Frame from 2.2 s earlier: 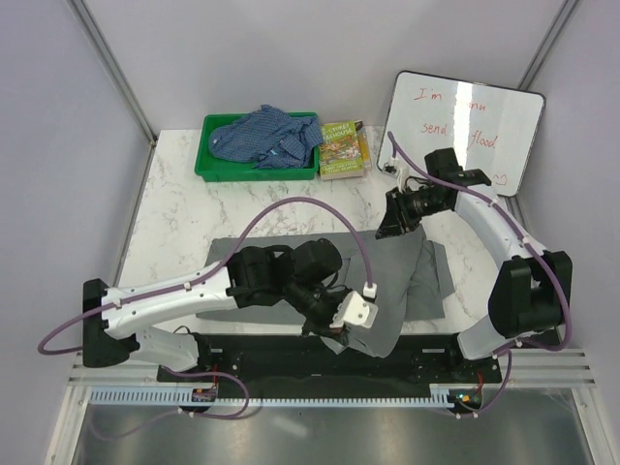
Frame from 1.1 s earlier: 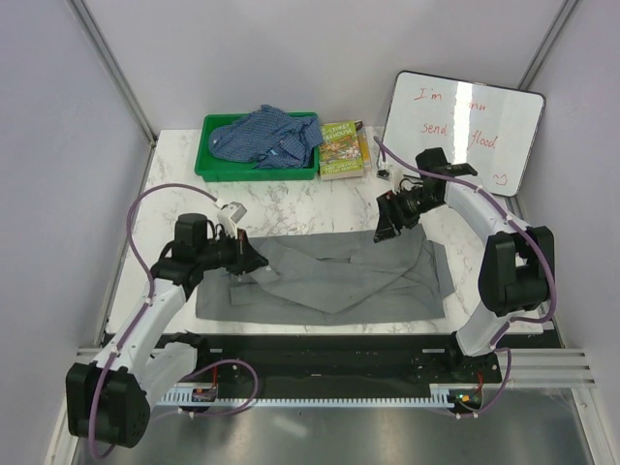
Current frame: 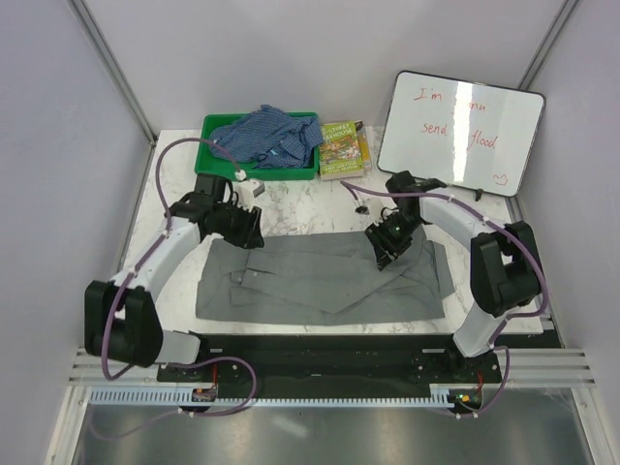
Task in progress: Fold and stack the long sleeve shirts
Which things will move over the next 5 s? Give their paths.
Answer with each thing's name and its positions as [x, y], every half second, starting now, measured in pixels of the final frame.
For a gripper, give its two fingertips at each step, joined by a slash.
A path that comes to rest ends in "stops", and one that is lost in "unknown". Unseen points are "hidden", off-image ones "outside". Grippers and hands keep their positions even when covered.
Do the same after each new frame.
grey long sleeve shirt: [327, 277] [326, 269] [343, 261] [345, 263] [350, 272] [355, 275] [355, 271] [355, 272] [356, 272] [356, 271] [355, 277]
robot's left gripper: [255, 240]/[263, 244] [250, 264]/[256, 268] [276, 273]/[281, 277] [271, 273]/[276, 277] [287, 293]/[291, 298] [264, 283]/[255, 316] [275, 292]/[261, 316] [280, 305]/[270, 322] [292, 303]/[280, 320] [290, 309]/[290, 309] [284, 311]/[284, 311]
robot's right gripper: [379, 268]/[386, 262] [383, 257]/[389, 251] [400, 225]/[412, 216] [401, 250]/[411, 243] [410, 253]/[419, 245] [375, 254]/[383, 245] [332, 277]/[337, 271] [317, 291]/[321, 288] [316, 292]/[320, 289] [314, 294]/[319, 290] [345, 257]/[353, 251]

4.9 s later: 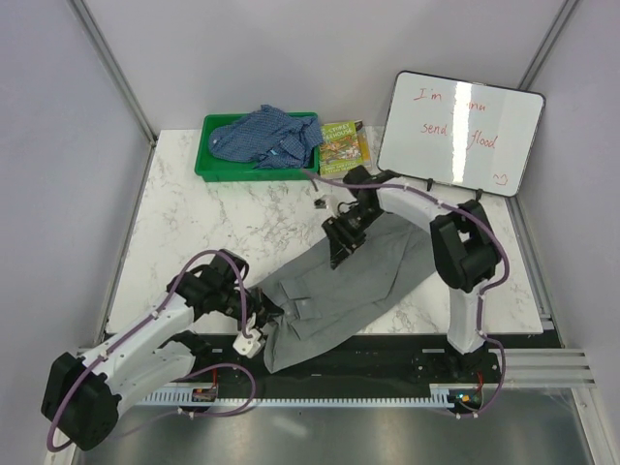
grey long sleeve shirt: [354, 278] [361, 272] [373, 264] [375, 263] [374, 263] [372, 263] [374, 277] [370, 293] [349, 285] [349, 283] [342, 278]
robot's left gripper: [282, 314]/[282, 314] [294, 295]/[294, 295] [323, 280]/[323, 280] [351, 261]/[338, 273] [357, 228]/[349, 246] [322, 246]/[321, 256] [330, 308]/[330, 318] [282, 237]/[288, 242] [275, 249]/[282, 249] [297, 250]/[302, 250] [295, 252]/[302, 257]
robot's right gripper: [332, 267]/[340, 260] [371, 246]/[380, 241] [375, 248]/[384, 243] [381, 248]/[390, 243] [392, 241]/[401, 237] [379, 242]/[387, 237] [396, 243]/[405, 238] [359, 261]/[365, 254] [331, 231]/[337, 222] [356, 251]/[362, 246] [345, 245]/[349, 242]

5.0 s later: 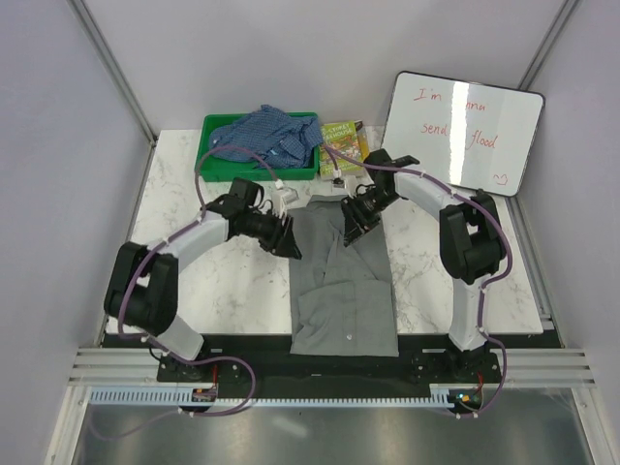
grey long sleeve shirt: [342, 278] [342, 278] [340, 277] [338, 275] [336, 274] [336, 274] [336, 273] [335, 271] [333, 268] [332, 266] [331, 263]
robot's left gripper: [295, 252]/[302, 257] [322, 281]/[326, 296] [332, 285]/[333, 295] [327, 280]/[327, 280] [311, 261]/[313, 270] [303, 271]/[305, 281] [305, 279]/[305, 279] [299, 263]/[299, 263] [295, 257]/[296, 258] [293, 264]/[297, 269] [299, 273]/[304, 276]
robot's right gripper: [345, 245]/[349, 242] [335, 248]/[339, 247] [336, 253]/[339, 252] [335, 251]/[339, 251] [335, 251]/[339, 251] [333, 252]/[336, 251] [332, 250]/[336, 249] [333, 250]/[336, 248] [334, 238]/[340, 235] [351, 257]/[356, 254] [368, 269]/[372, 267]

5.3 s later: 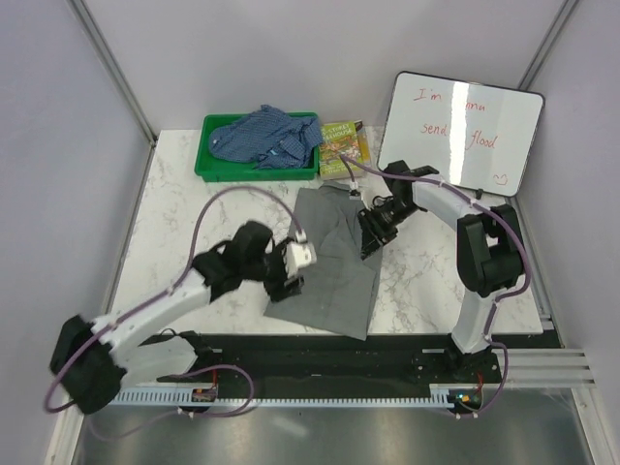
grey long sleeve shirt: [330, 262] [330, 262] [330, 262] [336, 283] [338, 280] [339, 276] [333, 295] [327, 312] stops
robot's left gripper: [294, 267]/[300, 291] [301, 314]/[296, 332] [314, 319]/[314, 321] [321, 341]/[321, 341] [335, 303]/[335, 303] [341, 261]/[341, 261] [326, 294]/[326, 294] [329, 297]/[327, 303] [331, 293]/[326, 309] [330, 290]/[326, 306] [330, 286]/[326, 303]
robot's right gripper: [361, 258]/[365, 255] [336, 279]/[339, 276] [336, 281]/[339, 279] [327, 247]/[332, 242] [344, 232]/[349, 228] [342, 246]/[345, 244] [336, 272]/[340, 269] [340, 239]/[344, 234] [342, 255]/[344, 253] stops

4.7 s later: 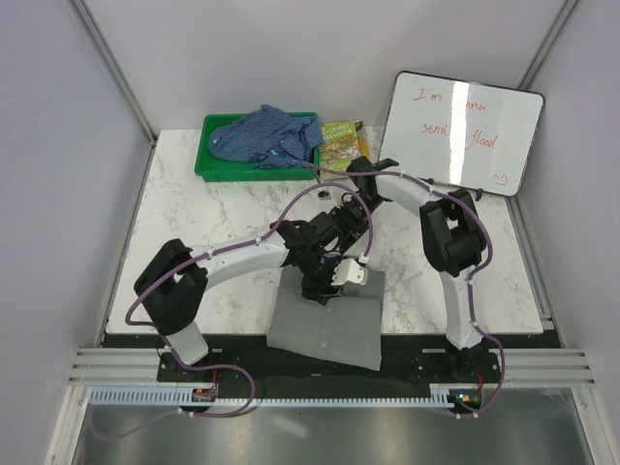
grey long sleeve shirt: [327, 313] [327, 313] [327, 313] [328, 310] [330, 300] [331, 295] [330, 292] [332, 279] [332, 278] [332, 273] [330, 259]
robot's left gripper: [330, 287]/[326, 304] [329, 286]/[325, 302] [328, 289]/[325, 305] [328, 292]/[328, 292] [331, 265]/[331, 265] [333, 257]/[333, 257] [333, 253]/[333, 256] [308, 214]/[315, 234] [279, 238]/[293, 242] [289, 250]/[293, 249] [289, 234]/[291, 233]
robot's right gripper: [341, 252]/[343, 250] [341, 260]/[342, 260] [341, 264]/[341, 264] [341, 264]/[341, 264] [341, 264]/[341, 264] [341, 264]/[341, 264] [341, 262]/[341, 262] [342, 227]/[347, 223] [361, 234]/[370, 227] [370, 247]/[372, 245] [368, 227]/[369, 227]

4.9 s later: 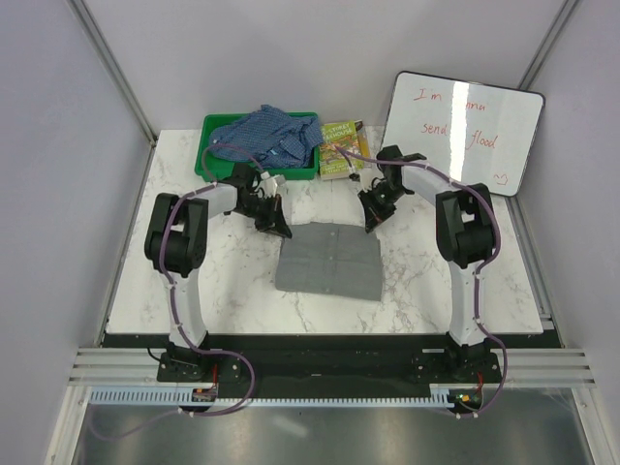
robot's left gripper: [290, 236]/[290, 236] [269, 248]/[281, 242] [283, 270]/[291, 263] [285, 278]/[285, 278] [280, 260]/[290, 258] [300, 288]/[310, 283] [287, 282]/[299, 278] [316, 261]/[330, 258] [300, 265]/[314, 260] [306, 235]/[319, 228] [292, 269]/[306, 263]
robot's right gripper: [369, 231]/[369, 231] [362, 212]/[373, 206] [335, 268]/[340, 269] [339, 284]/[344, 285] [342, 276]/[345, 276] [338, 291]/[344, 296] [352, 282]/[360, 288] [334, 250]/[344, 254] [339, 255]/[347, 257] [338, 235]/[347, 238] [317, 233]/[327, 227]

